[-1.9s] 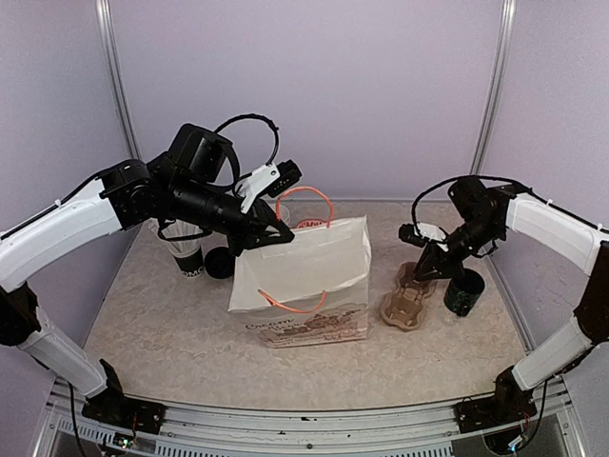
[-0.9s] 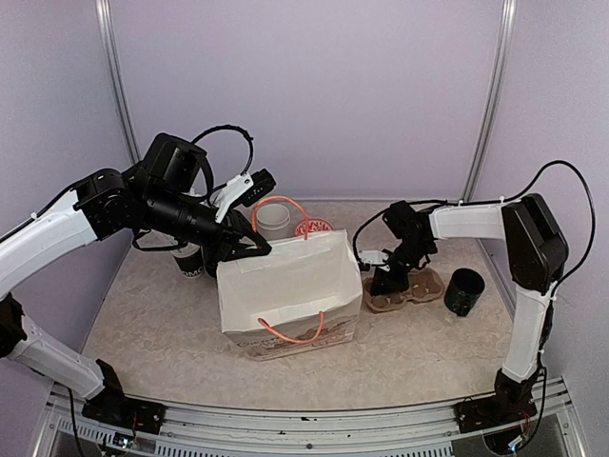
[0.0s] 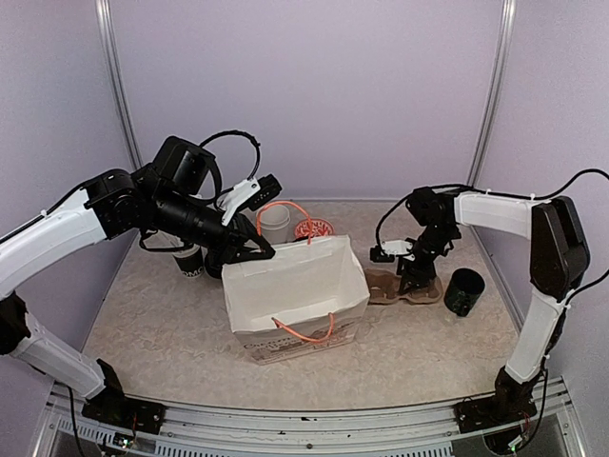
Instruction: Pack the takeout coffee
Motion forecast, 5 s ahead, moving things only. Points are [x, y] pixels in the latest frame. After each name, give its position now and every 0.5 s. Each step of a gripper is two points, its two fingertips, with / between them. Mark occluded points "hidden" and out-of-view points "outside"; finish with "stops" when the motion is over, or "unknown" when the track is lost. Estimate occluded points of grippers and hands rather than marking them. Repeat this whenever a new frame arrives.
white paper bag with orange handles: [296, 298] [297, 300] [297, 299] [301, 300] [306, 302] [312, 304] [317, 306] [323, 310] [326, 313] [325, 309] [339, 311]
brown cardboard cup carrier: [402, 288] [403, 288] [404, 287] [397, 241] [375, 179] [347, 204] [318, 230] [312, 248] [314, 263] [322, 277] [333, 285]
robot's left gripper: [272, 253]/[272, 253] [273, 253]/[273, 254] [274, 253]/[274, 254] [276, 253]/[276, 254] [287, 251]/[287, 251] [296, 244]/[296, 245] [298, 247]/[298, 247] [299, 248]/[299, 248] [299, 248]/[300, 251] [295, 240]/[300, 248] [265, 186]/[277, 199]
robot's right gripper: [402, 292]/[400, 274] [403, 294]/[401, 281] [403, 292]/[402, 284] [398, 259]/[398, 251] [383, 181]/[379, 170] [351, 218]/[341, 206] [327, 244]/[318, 233] [321, 263]/[314, 252] [326, 264]/[321, 253] [333, 281]/[328, 270] [344, 286]/[339, 275]

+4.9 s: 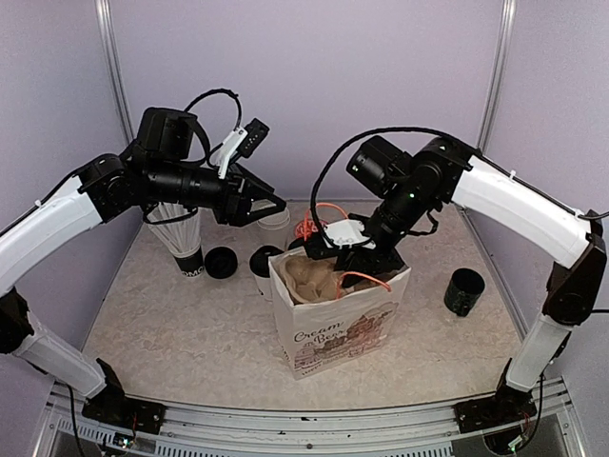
white paper bag with orange handles: [338, 311] [346, 308] [350, 308] [351, 308] [350, 308] [354, 308] stops
brown cardboard cup carrier: [332, 284] [338, 295] [342, 303] hidden hidden hidden hidden hidden hidden hidden hidden
robot's left gripper: [272, 193]/[284, 206] [251, 180]/[265, 193] [246, 190]/[259, 203] [242, 190]/[255, 203] [241, 194]/[255, 207] [240, 193]/[255, 205] [241, 190]/[256, 201] [231, 201]/[259, 212] [224, 204]/[261, 218] [235, 200]/[273, 211] [221, 191]/[256, 201]
robot's right gripper: [344, 285]/[339, 274] [349, 296]/[344, 286] [352, 312]/[347, 303] [354, 326]/[350, 317] [355, 330]/[350, 320] [361, 327]/[353, 310] [361, 307]/[350, 284] [372, 277]/[361, 252] [395, 246]/[387, 221] [399, 259]/[390, 232] [381, 260]/[373, 236]

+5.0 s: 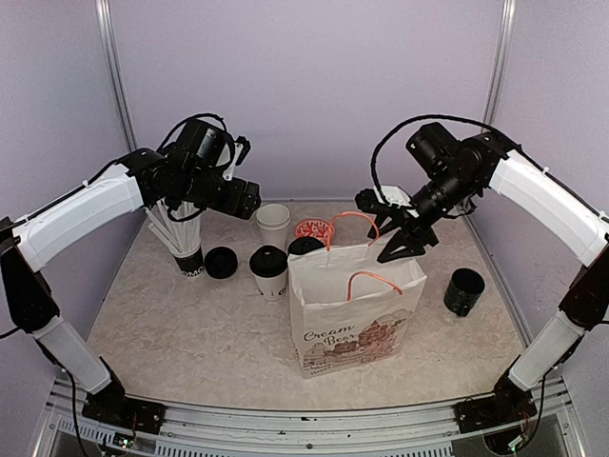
white coffee cup with black lid: [269, 273] [269, 273] [269, 273] [269, 273] [269, 273] [270, 273] [262, 286] [251, 302] [247, 327] stops
robot's left gripper: [225, 194]/[259, 204] [243, 237]/[271, 248] [249, 242]/[281, 255] [250, 252]/[281, 266] [253, 252]/[281, 265] [257, 254]/[282, 266] [251, 256]/[275, 266] [236, 280]/[261, 294] [232, 301]/[260, 320] [230, 307]/[259, 326] [236, 309]/[262, 326]

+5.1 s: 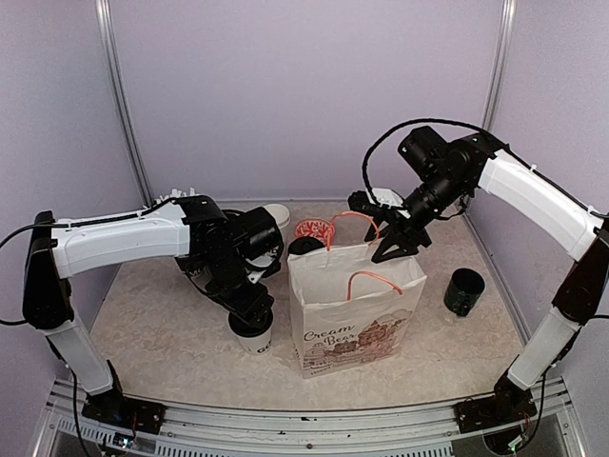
white paper bag with orange handles: [355, 308] [355, 308] [355, 308] [355, 308] [355, 308] [355, 308] [355, 308] [354, 307] [355, 306] [355, 304] [355, 295]
white coffee cup with black lid: [252, 328] [253, 328] [257, 328] [258, 328] [256, 322] [248, 280] [239, 239] [256, 200] [282, 194] [312, 213] [337, 244]
robot's left gripper: [236, 309]/[262, 326] [237, 309]/[264, 325] [242, 308]/[269, 326] [242, 308]/[270, 328] [242, 306]/[268, 324] [230, 276]/[258, 293] [213, 225]/[245, 236] [216, 190]/[246, 198] [238, 182]/[264, 191] [269, 199]/[294, 213] [318, 223]/[344, 244]
robot's right gripper: [373, 261]/[368, 242] [373, 261]/[368, 242] [373, 261]/[367, 243] [373, 262]/[367, 243] [373, 262]/[367, 243] [373, 260]/[367, 241] [371, 252]/[366, 235] [366, 249]/[363, 237] [364, 242]/[364, 241] [365, 241]/[365, 241] [370, 236]/[369, 236]

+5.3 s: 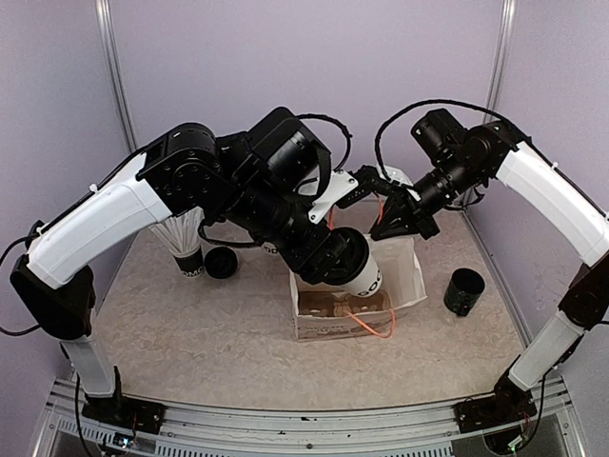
white paper bag with orange handles: [355, 288] [359, 296] [357, 294] [355, 295] [357, 309] [359, 341] [360, 351] [360, 353] [359, 352] [358, 350] [357, 347]
brown cardboard cup carrier: [344, 308] [348, 311] [348, 310] [347, 312] [351, 321] [355, 335] [357, 341] [356, 342] [355, 341] [352, 338] [350, 336]
white coffee cup with black lid: [353, 264] [346, 281] [337, 288] hidden hidden hidden hidden hidden hidden hidden hidden
robot's left gripper: [324, 242]/[349, 271] [325, 262]/[347, 298] [319, 273]/[337, 309] [315, 278]/[331, 315] [318, 292]/[331, 332] [315, 314]/[323, 355] [318, 324]/[323, 364] [317, 323]/[322, 362] [317, 320]/[321, 359] stops
robot's right gripper: [373, 237]/[373, 236] [373, 238]/[373, 238] [372, 241]/[372, 240] [371, 247]/[369, 241] [389, 207]/[383, 189] [376, 227]/[372, 214] [365, 261]/[364, 250] [360, 273]/[359, 264] [356, 282]/[356, 273] [349, 294]/[349, 285] [346, 301]/[345, 293]

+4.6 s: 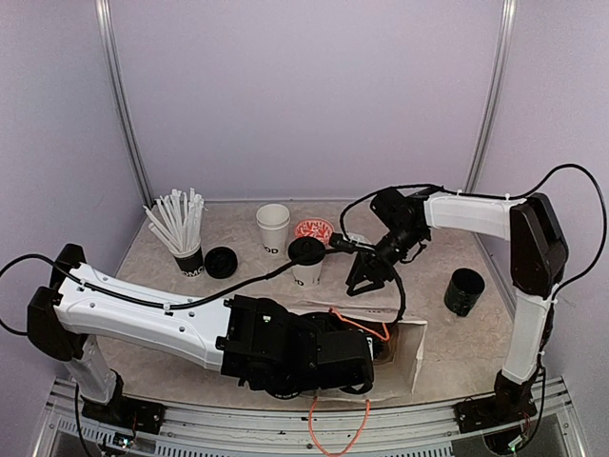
white paper bag with orange handles: [358, 349] [357, 347] [357, 347] [356, 347] [354, 345] [348, 341] [347, 335] [350, 336] [353, 336] [355, 329] [359, 324]
brown cardboard cup carrier: [352, 338] [349, 336] [349, 338] [349, 340] [348, 342] [348, 345] [348, 347] [352, 358] [355, 363] [354, 357] [355, 350]
robot's left gripper: [317, 321]/[320, 359] [314, 321]/[316, 358] [313, 314]/[316, 352] [313, 315]/[316, 351] [313, 316]/[316, 352] [313, 318]/[317, 355] [312, 322]/[319, 359] [314, 329]/[324, 365] [316, 334]/[330, 367] [318, 333]/[333, 365] [325, 319]/[346, 358]
robot's right gripper: [349, 294]/[348, 285] [345, 303]/[344, 295] [345, 307]/[344, 298] [344, 308]/[343, 299] [343, 310]/[342, 301] [344, 315]/[342, 305] [369, 287]/[368, 279] [371, 287]/[370, 278] [372, 293]/[371, 285] [375, 297]/[373, 289] [376, 293]/[374, 284]

